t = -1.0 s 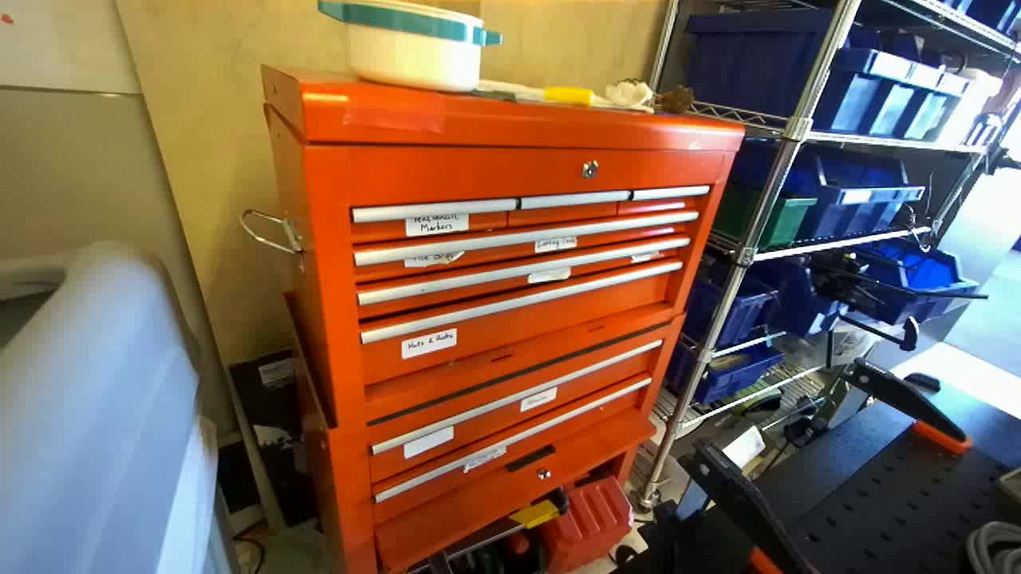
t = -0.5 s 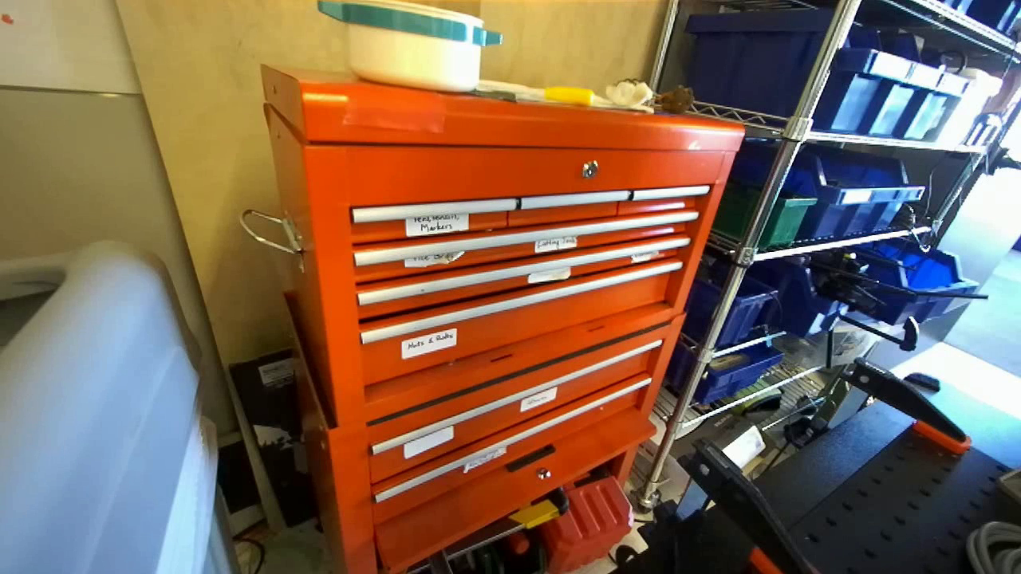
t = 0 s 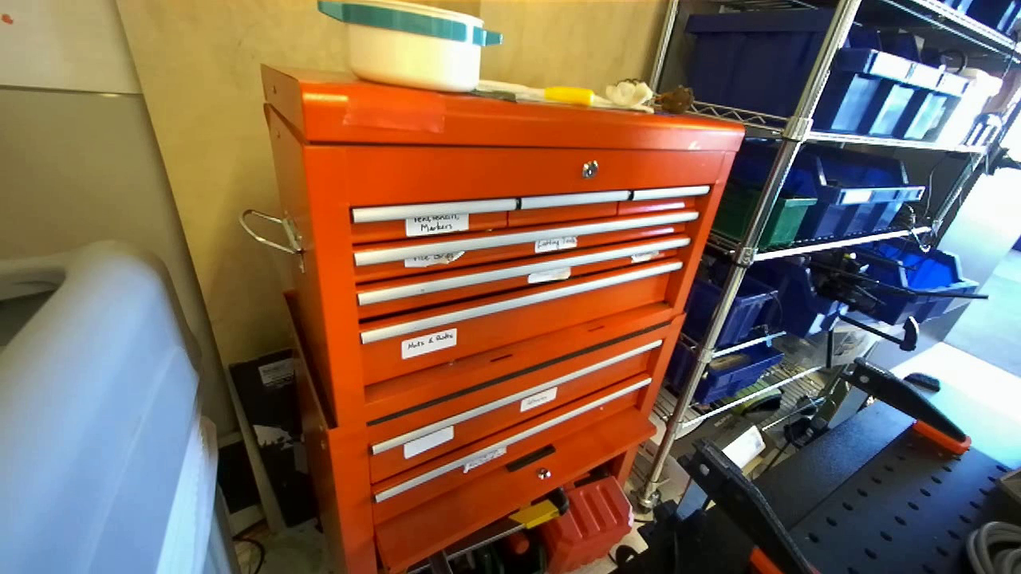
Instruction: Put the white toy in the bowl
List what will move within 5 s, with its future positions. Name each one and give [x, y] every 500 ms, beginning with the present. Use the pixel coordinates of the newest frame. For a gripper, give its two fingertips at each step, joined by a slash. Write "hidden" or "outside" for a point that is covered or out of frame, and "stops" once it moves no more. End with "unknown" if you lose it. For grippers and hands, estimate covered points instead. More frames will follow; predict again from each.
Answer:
robot gripper: outside outside outside outside [707, 48]/[793, 68] [671, 48]/[759, 70] [652, 59]/[731, 80] [639, 68]/[705, 98] [631, 58]/[680, 99] [629, 80]/[653, 102] [616, 80]/[629, 96]

